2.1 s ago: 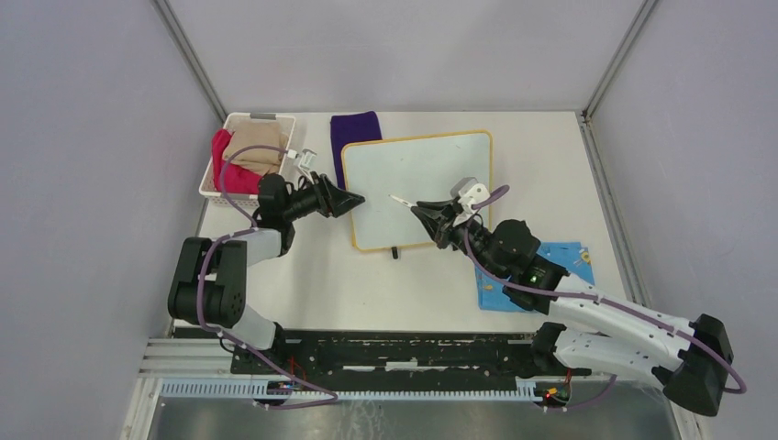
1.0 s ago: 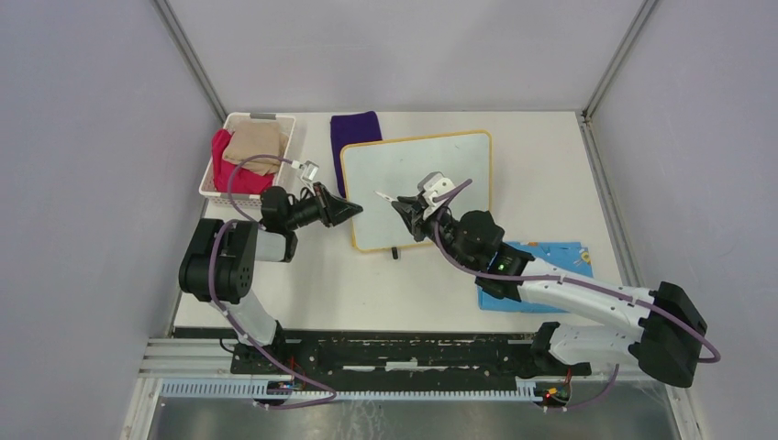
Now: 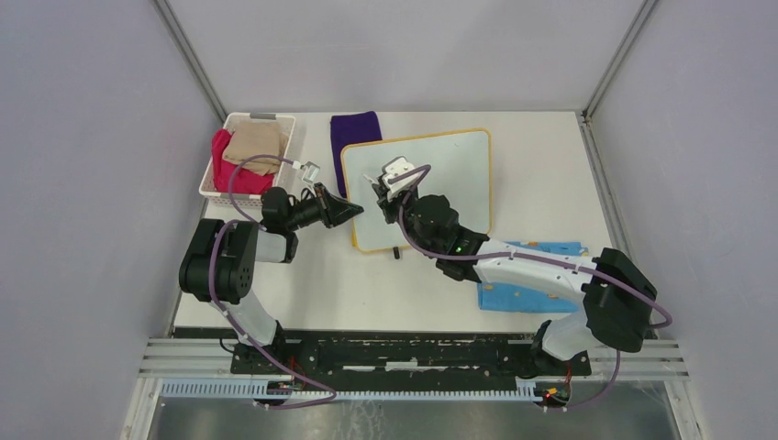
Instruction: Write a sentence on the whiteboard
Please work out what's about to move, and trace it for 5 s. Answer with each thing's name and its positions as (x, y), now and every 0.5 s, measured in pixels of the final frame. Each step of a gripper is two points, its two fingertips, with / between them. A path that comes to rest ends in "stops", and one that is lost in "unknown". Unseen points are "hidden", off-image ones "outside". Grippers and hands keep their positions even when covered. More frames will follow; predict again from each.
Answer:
white marker pen: (374, 186) (367, 184) (368, 181) (375, 176) (391, 173) (382, 179) (382, 185) (387, 190) (392, 189) stops
robot's right gripper: (375, 183)/(378, 181) (366, 181)/(370, 178) (369, 175)/(372, 174) (375, 172)/(378, 170) (396, 172)/(400, 170) (382, 173)/(386, 171) (382, 179)/(385, 177) (391, 197)/(394, 195) (394, 187)/(397, 185) (392, 186)/(395, 184) (394, 192)/(397, 190)

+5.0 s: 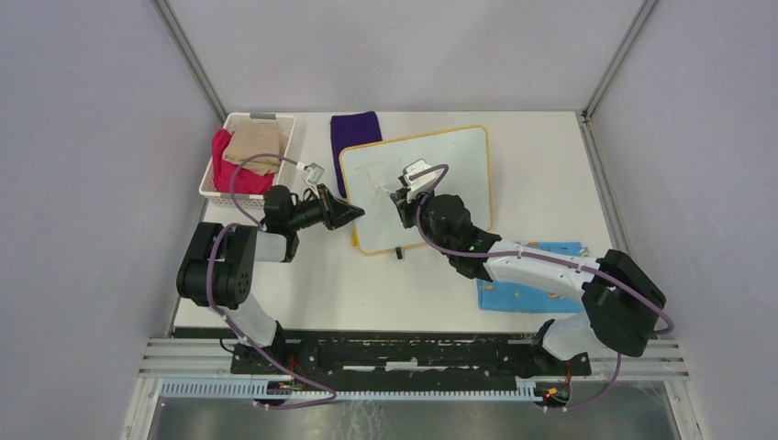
white marker pen: (393, 194) (398, 192) (393, 187) (396, 188) (404, 180) (406, 185) (417, 188) (407, 188) (404, 187) (411, 185) (422, 183)
robot's right gripper: (394, 192)/(397, 190) (400, 189)/(404, 187) (393, 185)/(396, 183) (401, 184)/(404, 183) (405, 178)/(408, 176) (408, 187)/(411, 185) (418, 188)/(421, 186) (407, 187)/(410, 185) (406, 185)/(409, 183) (415, 180)/(418, 178) (425, 181)/(428, 179)

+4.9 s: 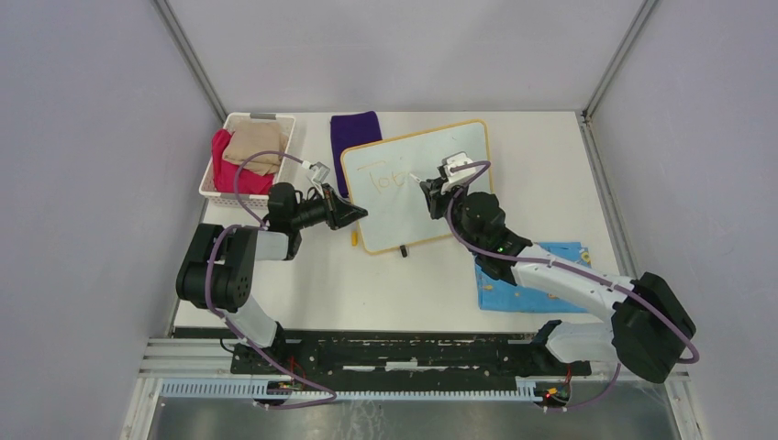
robot's right gripper: (424, 181)/(427, 180) (424, 181)/(427, 179) (420, 179)/(424, 178) (419, 186)/(422, 185) (425, 186)/(428, 184) (425, 179)/(428, 177) (424, 179)/(428, 178) (428, 189)/(431, 188) (432, 184)/(435, 182) (437, 179)/(441, 178) (440, 183)/(443, 181)

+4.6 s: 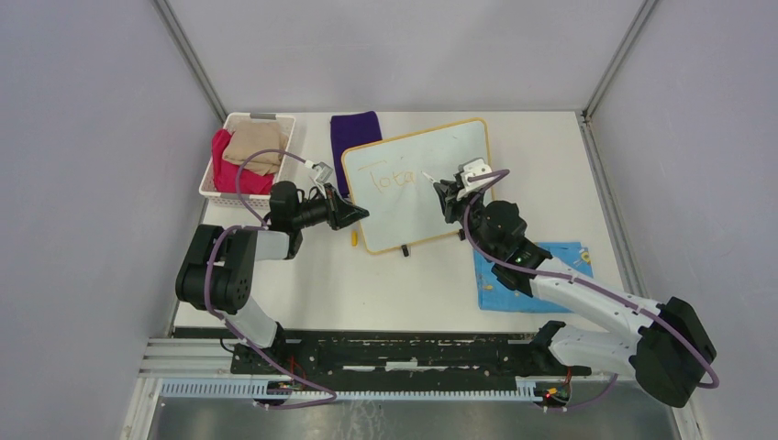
robot's right gripper: (437, 182)/(441, 180) (442, 182)/(446, 180) (437, 182)/(440, 181) (430, 182)/(433, 181) (428, 177)/(431, 176) (432, 182)/(435, 181) (437, 183)/(440, 182) (437, 176)/(440, 175) (437, 183)/(441, 182) (430, 197)/(433, 195) (442, 178)/(445, 177)

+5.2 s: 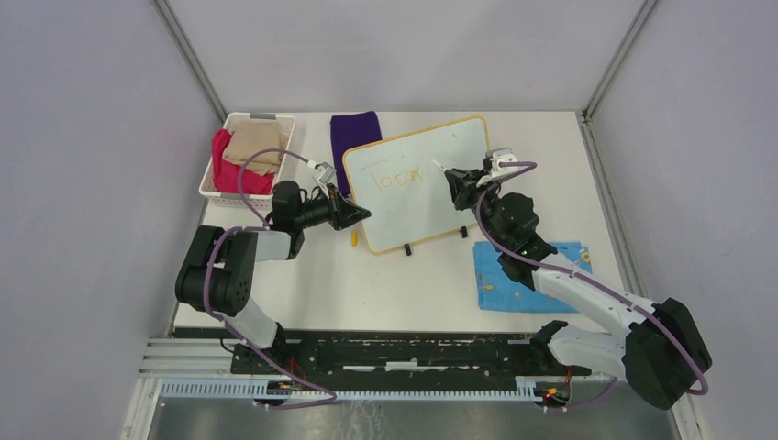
white marker pen: (446, 171) (444, 169) (443, 168) (449, 167) (453, 170) (452, 174) (451, 175) (452, 176) (452, 179) (449, 185) (446, 199)

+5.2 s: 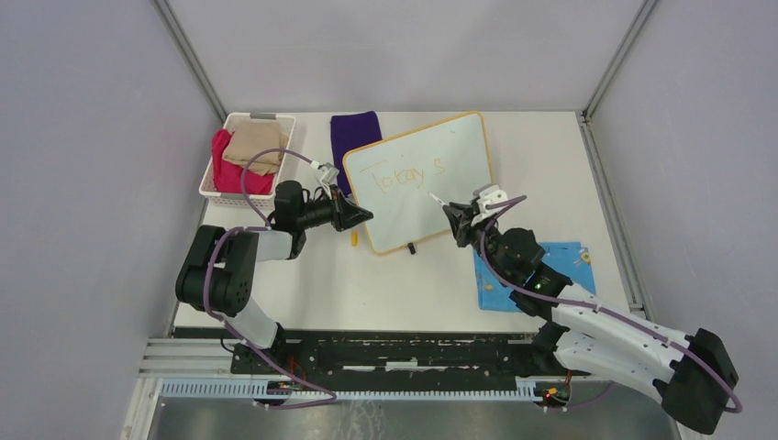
white marker pen: (445, 205) (420, 233) (401, 236) (400, 241) (395, 243) (395, 243) (394, 242) (394, 238) (396, 223) (396, 228) (397, 241)
robot's right gripper: (446, 204)/(449, 203) (420, 233)/(423, 231) (399, 233)/(402, 230) (398, 241)/(401, 238) (391, 240)/(394, 237) (388, 235)/(390, 233) (389, 235)/(391, 233) (396, 240)/(398, 238) (394, 215)/(397, 213) (397, 226)/(400, 224) (400, 239)/(403, 237)

